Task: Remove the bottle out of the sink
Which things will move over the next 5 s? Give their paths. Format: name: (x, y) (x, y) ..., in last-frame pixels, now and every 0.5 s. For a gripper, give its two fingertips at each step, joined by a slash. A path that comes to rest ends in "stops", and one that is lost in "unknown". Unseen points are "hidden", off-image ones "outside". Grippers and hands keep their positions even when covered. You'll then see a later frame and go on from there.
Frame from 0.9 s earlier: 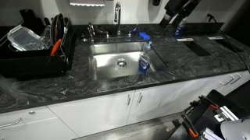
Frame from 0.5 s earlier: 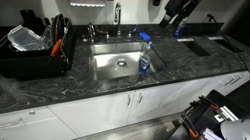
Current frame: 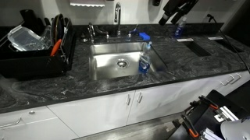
gripper: (172, 21)/(162, 22) (169, 28)/(159, 31) (160, 36)/(152, 40) (155, 39)/(147, 43) (156, 40)/(148, 45) (156, 45)/(148, 50) (156, 46)/(148, 52) (155, 51)/(148, 56) (154, 50)/(146, 55) (149, 53)/(142, 58) (147, 51)/(140, 55)

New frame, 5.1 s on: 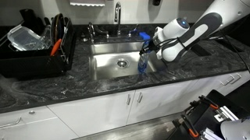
clear bottle with blue liquid: (144, 59) (145, 58) (145, 58) (144, 52) (148, 39) (156, 31) (164, 32) (167, 35) (166, 37) stops
gripper: (146, 51)/(140, 54) (147, 50)/(142, 52) (147, 50)/(142, 53) (146, 44)/(141, 46) (151, 30)/(146, 31) (162, 21)/(156, 21) (172, 22)/(166, 22) (173, 25)/(167, 26) (173, 27)/(165, 28) (174, 25)/(164, 27) (168, 36)/(159, 40)

